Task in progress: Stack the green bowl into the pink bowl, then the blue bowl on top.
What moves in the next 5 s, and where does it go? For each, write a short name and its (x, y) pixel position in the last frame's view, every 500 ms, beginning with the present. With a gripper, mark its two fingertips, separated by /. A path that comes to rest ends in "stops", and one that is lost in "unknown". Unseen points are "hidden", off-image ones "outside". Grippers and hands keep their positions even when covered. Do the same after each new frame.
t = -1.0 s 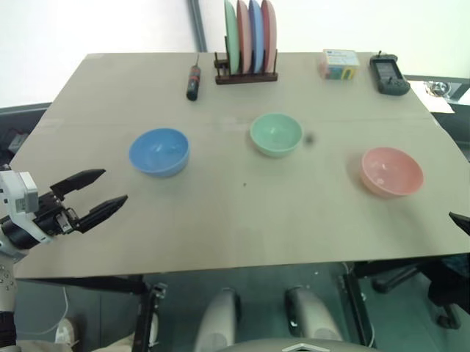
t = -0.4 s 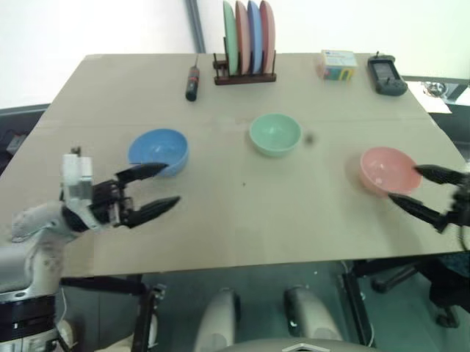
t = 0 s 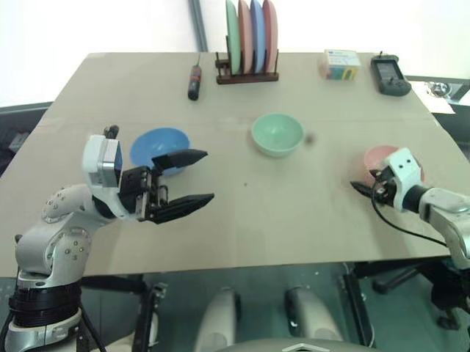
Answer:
pink bowl: (393, 170) (372, 163) (275, 183) (269, 186) (269, 186) (269, 186) (269, 186) (271, 187) stops
green bowl: (276, 135) (276, 135) (276, 135) (276, 135) (276, 135) (280, 130) (281, 119) (277, 155) (274, 182) stops
blue bowl: (159, 152) (159, 152) (159, 152) (159, 152) (159, 152) (159, 152) (159, 152) (159, 152) (155, 149) (147, 144) (152, 138)
left gripper: (208, 153)/(214, 195) (198, 155)/(206, 196) (194, 157)/(203, 196) (190, 159)/(201, 196) (170, 157)/(187, 187) (156, 162)/(177, 189) (148, 166)/(173, 191) (150, 159)/(178, 181) (148, 154)/(176, 172) (154, 148)/(170, 163) (168, 147)/(178, 161)
right gripper: (369, 171)/(350, 182) (358, 172)/(347, 177) (267, 199)/(261, 210) (269, 180)/(260, 213) (288, 131)/(286, 164) (287, 138)/(285, 154) (283, 142)/(281, 150) (283, 159)/(282, 183) (276, 150)/(277, 193) (288, 133)/(278, 174) (299, 122)/(281, 163)

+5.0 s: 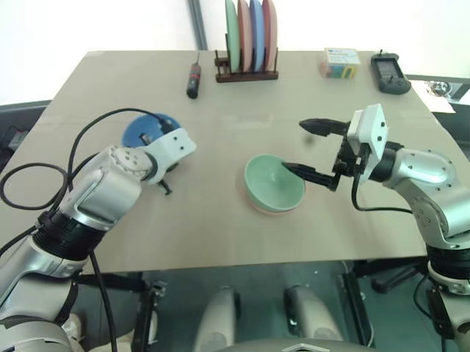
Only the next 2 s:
pink bowl: (274, 187) (279, 187) (289, 191) (284, 188) (279, 185)
green bowl: (274, 183) (279, 183) (295, 191) (289, 185) (283, 179)
blue bowl: (152, 138) (264, 112) (307, 188) (298, 181) (289, 173)
left gripper: (168, 147)/(178, 161) (261, 138)/(267, 147) (275, 163)/(261, 197) (239, 171)/(239, 202) (203, 179)/(217, 208)
right gripper: (299, 122)/(281, 163) (363, 166)/(339, 203) (387, 184)/(356, 221) (380, 186)/(356, 220) (372, 188)/(356, 219)

